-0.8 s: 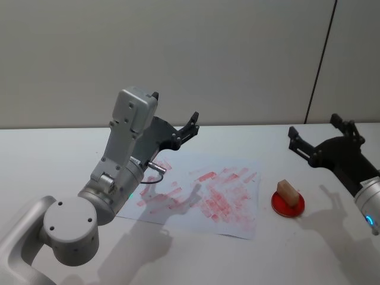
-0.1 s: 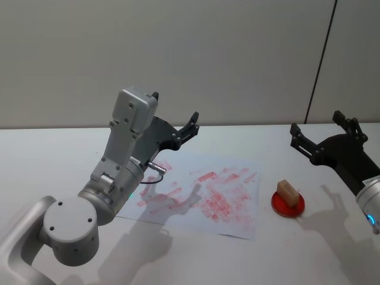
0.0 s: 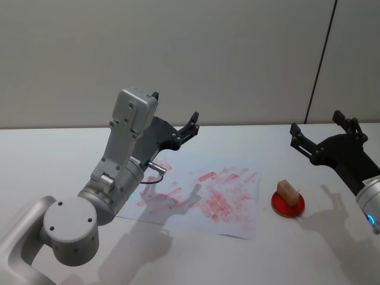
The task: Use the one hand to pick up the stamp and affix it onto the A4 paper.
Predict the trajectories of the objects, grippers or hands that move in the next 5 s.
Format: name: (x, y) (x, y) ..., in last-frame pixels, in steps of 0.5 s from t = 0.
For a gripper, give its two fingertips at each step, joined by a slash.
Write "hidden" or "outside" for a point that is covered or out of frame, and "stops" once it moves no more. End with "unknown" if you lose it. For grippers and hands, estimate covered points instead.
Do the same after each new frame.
wooden block stamp: (288, 193) (288, 193) (288, 193) (288, 193) (288, 193) (288, 193) (288, 192) (278, 179) (251, 162) (228, 172) (220, 184)
robot's right gripper: (295, 133)/(335, 121) (299, 137)/(337, 126) (301, 165)/(336, 153) (288, 190)/(321, 175) (279, 200)/(309, 185) (279, 201)/(301, 189) (286, 199)/(294, 194) (281, 187)/(288, 183) (248, 163)/(255, 159) (225, 179)/(231, 175) (218, 191)/(224, 186)

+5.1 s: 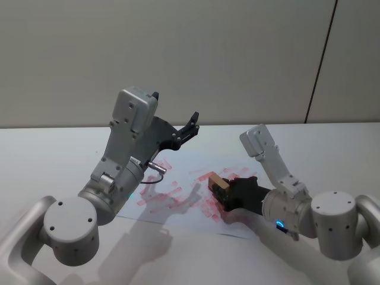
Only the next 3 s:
wooden block stamp: (218, 186) (220, 173) (234, 165) (250, 161) (270, 169) (286, 181) (292, 189)
robot's right gripper: (217, 191)/(223, 187) (218, 179)/(224, 175) (230, 164)/(237, 160) (247, 167)/(254, 163) (268, 173)/(275, 170) (284, 188)/(291, 185) (290, 194)/(297, 191)

